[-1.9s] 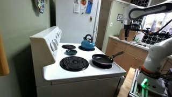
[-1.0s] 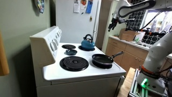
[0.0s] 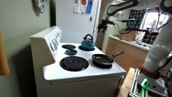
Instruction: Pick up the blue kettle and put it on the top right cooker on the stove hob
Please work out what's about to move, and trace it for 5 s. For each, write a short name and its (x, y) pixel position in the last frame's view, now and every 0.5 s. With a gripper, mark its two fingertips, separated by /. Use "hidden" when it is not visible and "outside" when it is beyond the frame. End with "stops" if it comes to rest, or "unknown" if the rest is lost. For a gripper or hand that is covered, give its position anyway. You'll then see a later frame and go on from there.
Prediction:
blue kettle: (88, 43) (88, 43) (88, 43) (88, 43) (88, 43) (88, 43) (88, 43) (86, 42) (85, 41) (84, 41) (83, 41)
gripper: (103, 33)/(99, 33) (97, 34)/(94, 33) (94, 36)/(91, 34) (91, 36)/(88, 34) (89, 37)/(87, 35) (88, 38)/(86, 36) (87, 38)/(86, 37) (86, 37)/(86, 37) (84, 36)/(84, 35) stops

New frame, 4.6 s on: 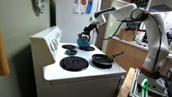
blue kettle: (84, 41) (83, 40) (82, 40) (80, 40) (78, 39) (76, 39) (75, 41) (74, 42) (72, 42) stops
gripper: (84, 35)/(83, 35) (83, 36)/(83, 36) (82, 36)/(82, 36) (80, 34)/(80, 34) (78, 34)/(78, 34) (74, 34)/(74, 34) (74, 35)/(74, 35) (73, 36)/(73, 36) (71, 36)/(71, 35) (70, 36)/(70, 35) (70, 36)/(69, 34)

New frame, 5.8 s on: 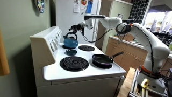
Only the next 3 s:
gripper: (70, 34)/(69, 31) (72, 33)/(70, 30) (74, 32)/(72, 29) (78, 33)/(75, 30) (83, 32)/(80, 30) (89, 32)/(86, 30) (91, 32)/(87, 31)

